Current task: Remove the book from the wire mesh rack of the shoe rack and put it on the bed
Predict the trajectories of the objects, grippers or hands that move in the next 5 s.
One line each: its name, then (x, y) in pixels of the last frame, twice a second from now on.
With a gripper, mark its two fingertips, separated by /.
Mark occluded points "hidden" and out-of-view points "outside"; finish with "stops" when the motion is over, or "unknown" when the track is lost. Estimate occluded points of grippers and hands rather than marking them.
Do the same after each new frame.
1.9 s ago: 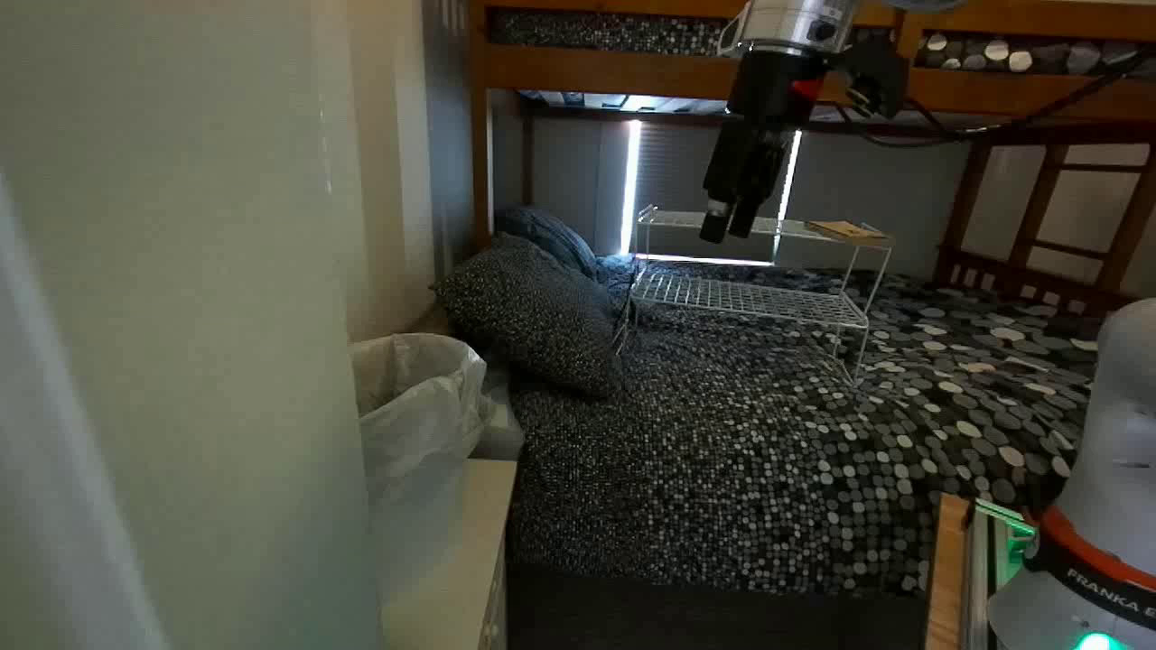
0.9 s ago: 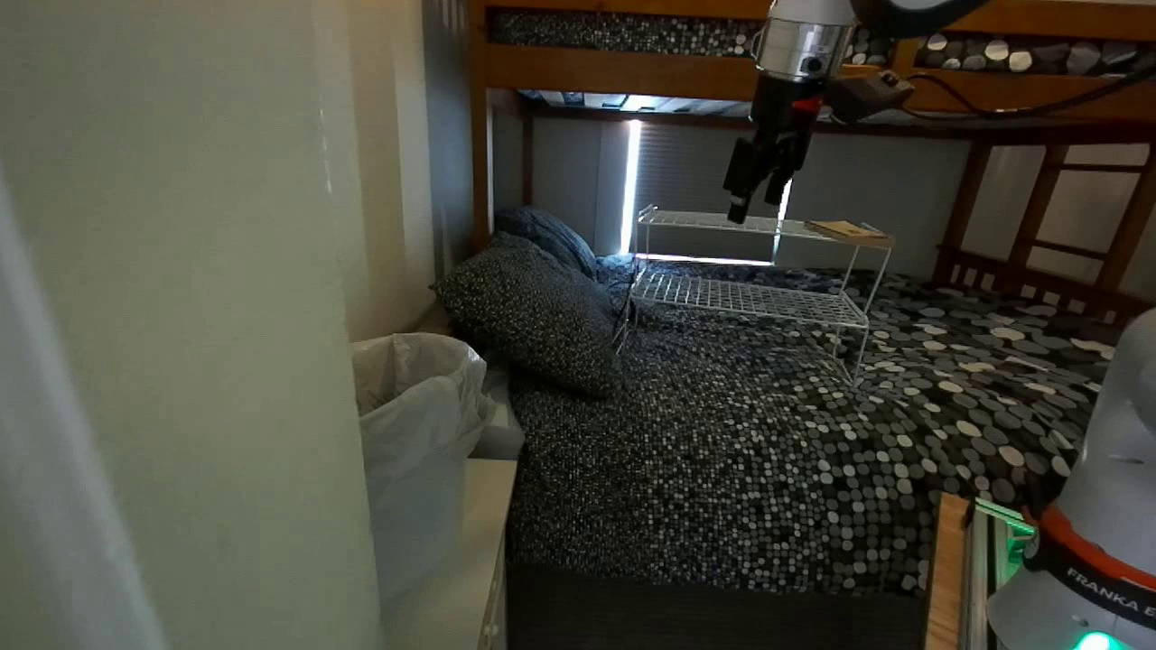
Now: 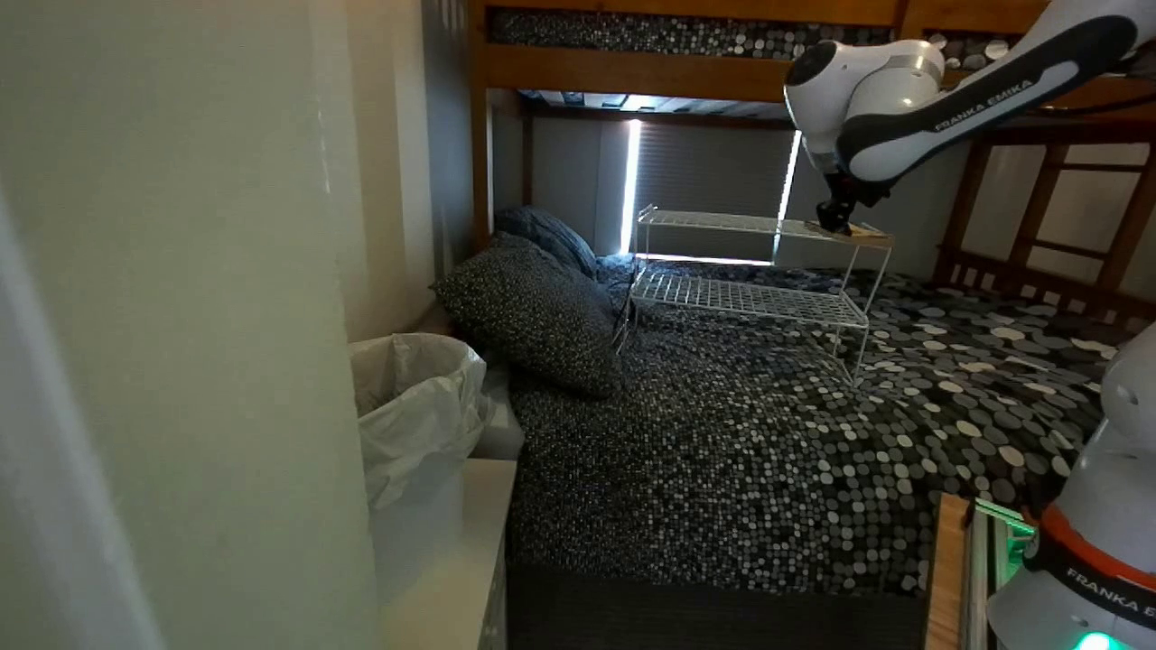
gripper: (882, 194)/(847, 230) (893, 206)/(860, 243) (891, 202)/(860, 240) (878, 212)/(849, 249) (862, 221)/(835, 257) (852, 223)/(830, 252) (849, 230)/(838, 245) (859, 222)/(848, 238) (868, 208)/(853, 235) (866, 216)/(850, 244) (863, 222)/(851, 246)

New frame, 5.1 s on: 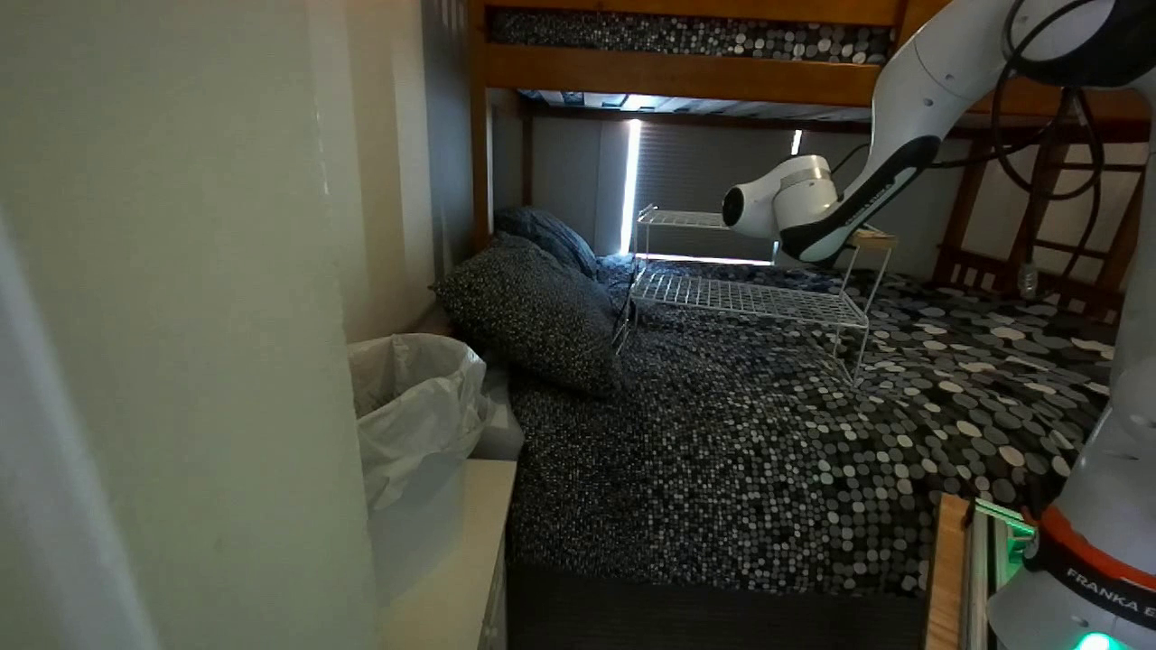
yellow paperback book: (849, 229) (848, 227) hidden hidden (743, 192) (725, 206) (728, 232) (737, 295) (727, 327) (717, 335) (704, 350)
gripper: (862, 225)/(852, 243) (858, 231)/(854, 238) (842, 207)/(837, 214) (813, 186)/(808, 194) (768, 198)/(764, 206) (754, 220)/(751, 228) (758, 232)/(755, 240) (781, 307)/(778, 314) (751, 339)/(749, 347) (749, 340)/(747, 347) (738, 357)/(736, 365)

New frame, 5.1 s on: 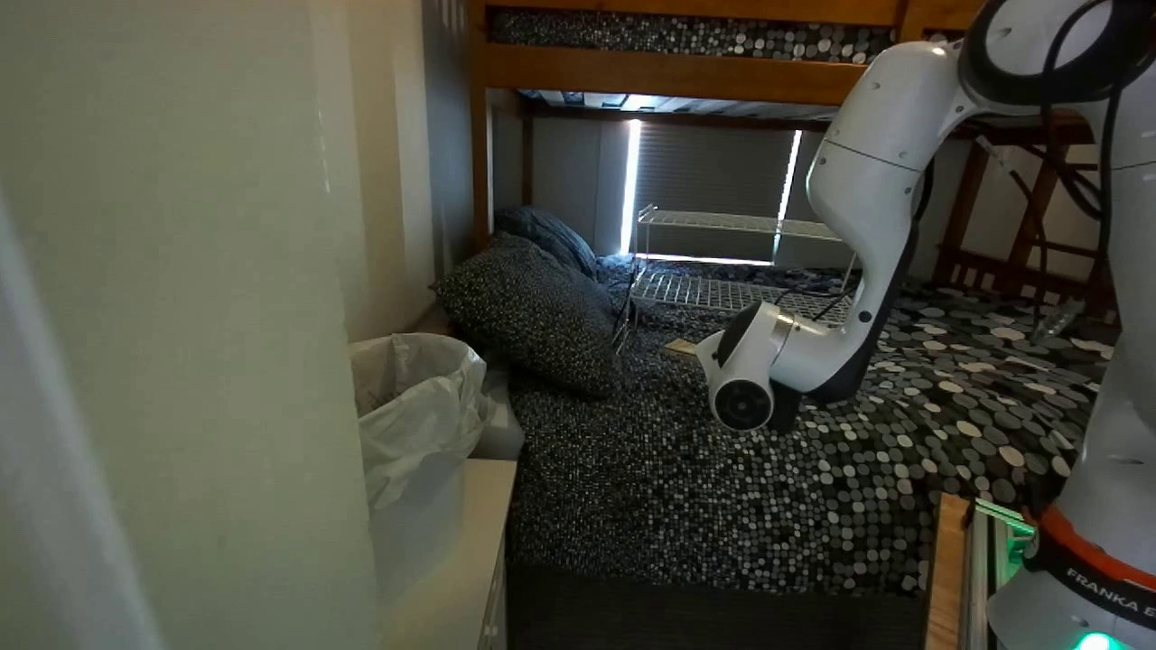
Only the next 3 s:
yellow paperback book: (699, 356) (691, 369) (689, 383) stops
gripper: (733, 362)/(730, 370) (717, 375)/(715, 382) (712, 390)/(710, 397) (710, 396)/(706, 416) (702, 390)/(696, 430) (719, 392)/(714, 430) (718, 403)/(716, 435)

